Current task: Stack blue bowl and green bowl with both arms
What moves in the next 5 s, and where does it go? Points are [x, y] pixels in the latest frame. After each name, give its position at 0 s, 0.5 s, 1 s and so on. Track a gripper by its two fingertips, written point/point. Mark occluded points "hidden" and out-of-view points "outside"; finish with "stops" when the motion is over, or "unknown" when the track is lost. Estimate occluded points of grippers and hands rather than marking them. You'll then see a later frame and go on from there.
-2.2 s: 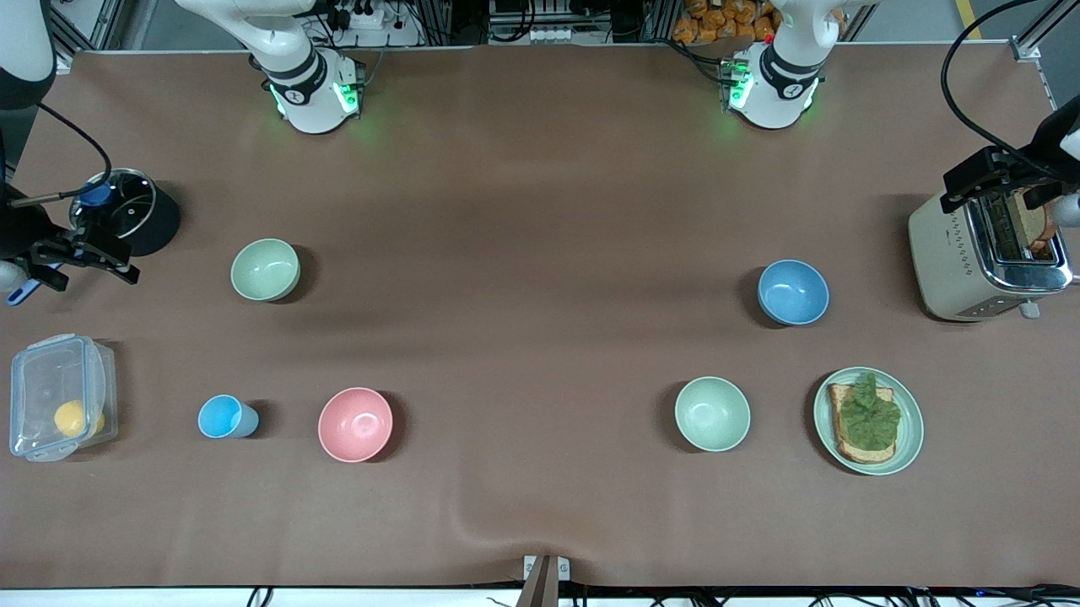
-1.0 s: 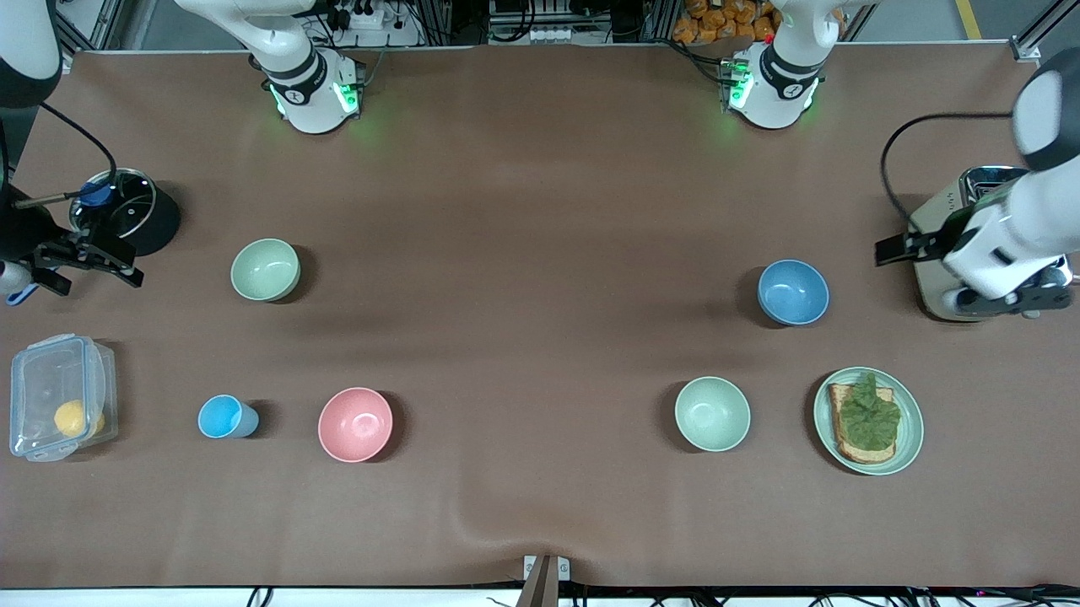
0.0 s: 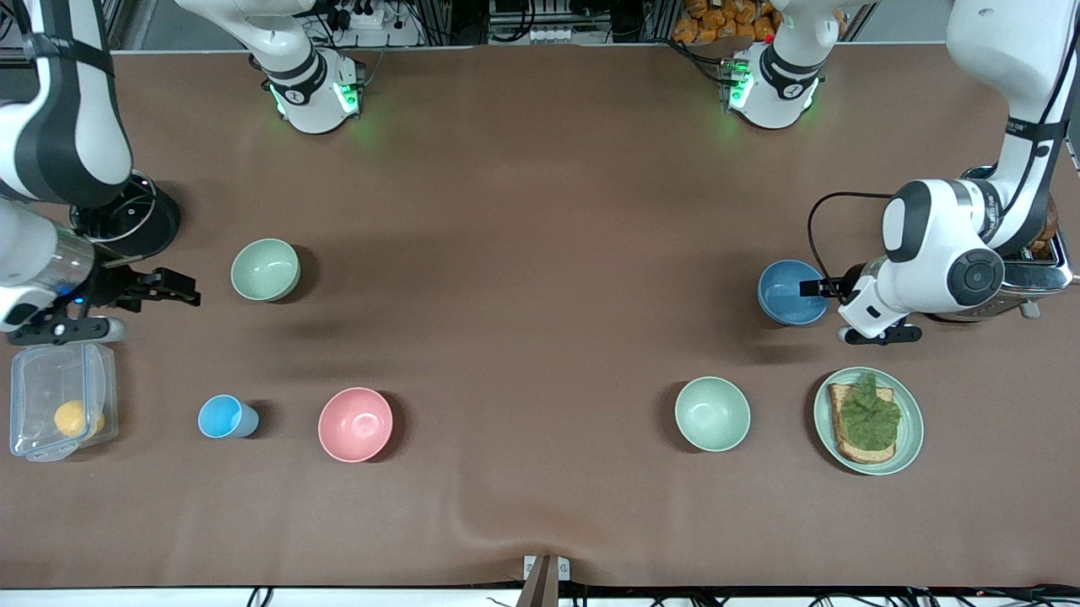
green bowl: [265, 270] [265, 270] [265, 270] [265, 270] [268, 270] [297, 276] [375, 271] [458, 257] [522, 245] [534, 252] [542, 257]
blue bowl: [793, 292] [793, 292] [793, 292] [792, 293] [787, 297] [789, 303] [796, 310] [804, 318] [804, 326] [780, 330] [754, 331]
robot's left gripper: [805, 290]/[850, 288] [803, 298]/[843, 294] [801, 298]/[836, 296] [803, 298]/[828, 296] [814, 299]/[816, 298] [815, 301]/[817, 301] [824, 310]/[826, 310] [833, 317]/[836, 317] [844, 329]/[847, 329] [832, 337]/[834, 337] [789, 332]/[792, 332]
robot's right gripper: [140, 307]/[195, 301] [160, 290]/[206, 284] [195, 287]/[233, 281] [217, 292]/[249, 284] [242, 287]/[249, 285] [260, 284]/[262, 284] [344, 275]/[347, 275] [450, 245]/[453, 246] [498, 243]/[501, 244] [512, 251]/[514, 251] [512, 253]/[519, 255]

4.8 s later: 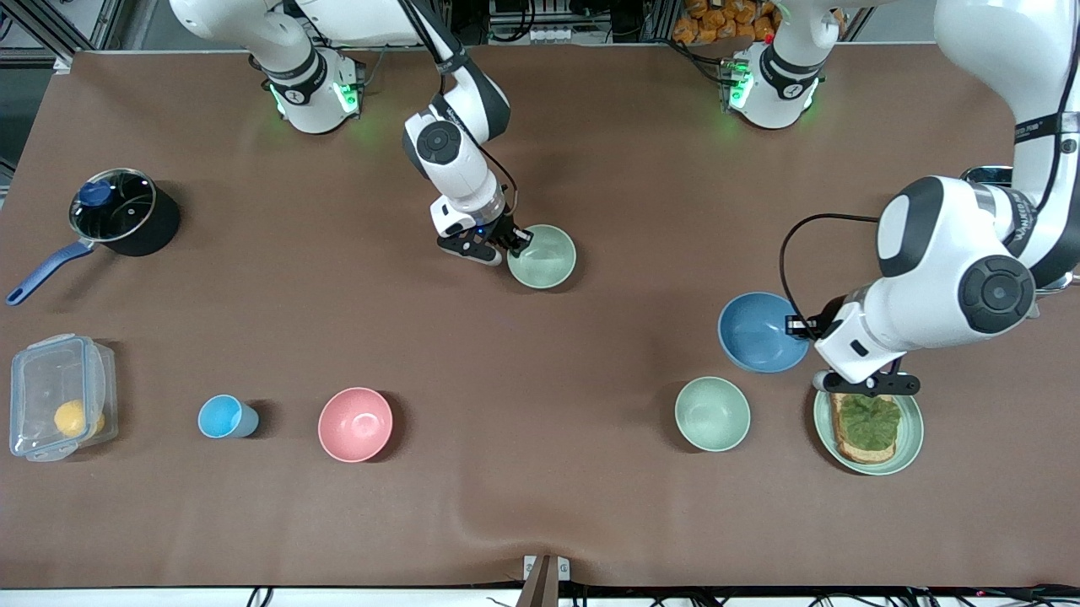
blue bowl: [763, 332] [733, 329] [695, 309] [666, 295] [637, 282] [611, 273] [587, 266] [569, 264] [552, 261] [538, 259] [537, 256]
robot's left gripper: [797, 333]/[800, 333] [767, 327]/[770, 327] [730, 304]/[733, 304] [705, 287]/[708, 286] [665, 272]/[668, 271] [638, 264]/[641, 263] [616, 257]/[618, 256] [588, 248]/[591, 247] [572, 251]/[574, 250] [564, 249]/[566, 249] [562, 243]/[564, 242]
robot's right gripper: [514, 253]/[517, 254] [506, 251]/[530, 259] [500, 242]/[533, 262] [462, 260]/[484, 293] [478, 256]/[490, 295] [495, 252]/[503, 292] stops

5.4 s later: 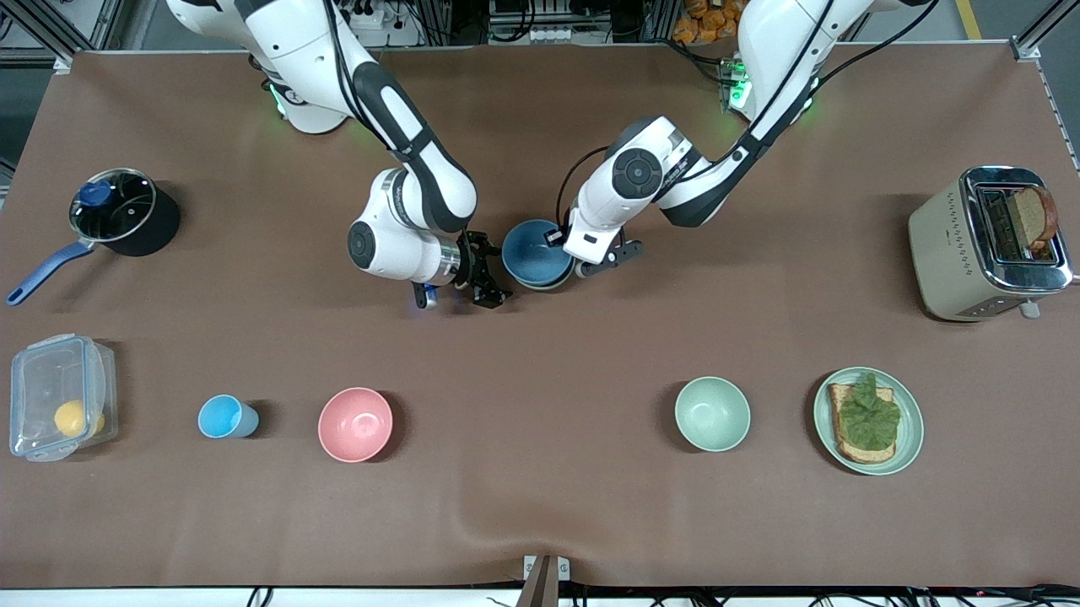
robot's left gripper: [562, 241]/[564, 239] [550, 248]/[576, 236] [583, 268]/[623, 247] [712, 288]/[762, 265] [823, 280]/[883, 264] [869, 264]/[932, 248] [898, 247]/[964, 235] [901, 240]/[969, 231] [893, 228]/[962, 222] [890, 207]/[962, 208] [889, 198]/[960, 197]
robot's right gripper: [499, 253]/[508, 292] [499, 253]/[508, 292] [483, 265]/[493, 304] [397, 271]/[417, 311] [297, 268]/[327, 308] [187, 280]/[225, 313] [120, 255]/[171, 280] [98, 211]/[160, 221] stops

